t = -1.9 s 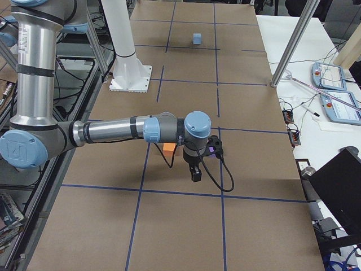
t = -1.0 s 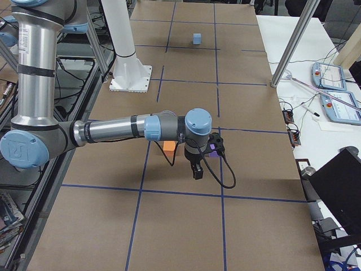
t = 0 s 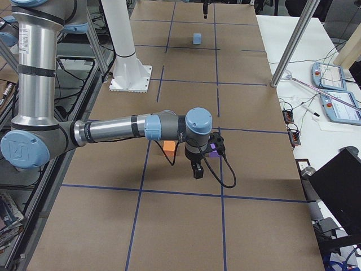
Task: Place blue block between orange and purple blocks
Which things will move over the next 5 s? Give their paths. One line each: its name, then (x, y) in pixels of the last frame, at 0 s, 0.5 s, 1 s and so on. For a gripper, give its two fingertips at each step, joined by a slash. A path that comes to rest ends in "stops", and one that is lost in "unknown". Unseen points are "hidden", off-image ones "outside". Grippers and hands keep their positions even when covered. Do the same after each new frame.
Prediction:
light blue block: (197, 39) (197, 39) (197, 39) (197, 39) (200, 43) (205, 51) (201, 68) (198, 76) (198, 77) (198, 77) hidden
robot's left gripper: (206, 16)/(205, 20) (201, 29)/(201, 34) (198, 36)/(198, 42) (196, 39)/(196, 44) (200, 42)/(200, 45) (205, 54)/(204, 57) (201, 73)/(201, 78) (198, 76)/(197, 82) (203, 67)/(203, 75) (209, 41)/(208, 48) (214, 15)/(211, 21)
robot's right gripper: (190, 157)/(196, 176) (190, 158)/(196, 176) (190, 158)/(196, 176) (190, 158)/(196, 177) (189, 159)/(195, 177) (189, 159)/(195, 178) (189, 159)/(195, 178) (189, 160)/(194, 179) (189, 159)/(195, 178) (196, 152)/(203, 170) (211, 124)/(217, 140)

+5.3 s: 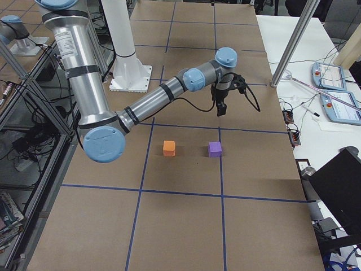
light blue block: hidden hidden hidden (198, 77) (198, 77) (200, 81) (204, 91) (203, 105) (197, 124) (191, 143) hidden
robot's left gripper: (215, 2)/(212, 8) outside stops
robot's right gripper: (214, 102)/(219, 117) (207, 75)/(208, 86) (203, 64)/(203, 73) (201, 70)/(201, 78) (198, 76)/(198, 84) (198, 77)/(198, 82) (206, 83)/(206, 88) (202, 107)/(203, 112) (191, 134)/(191, 141) (189, 145)/(190, 153) (192, 140)/(193, 154)

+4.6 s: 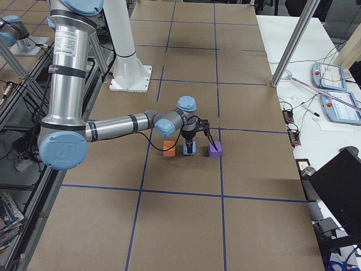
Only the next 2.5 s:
robot's right gripper: (189, 144)/(190, 153) (193, 141)/(195, 156) (195, 156)/(199, 174) (189, 165)/(193, 185) stops

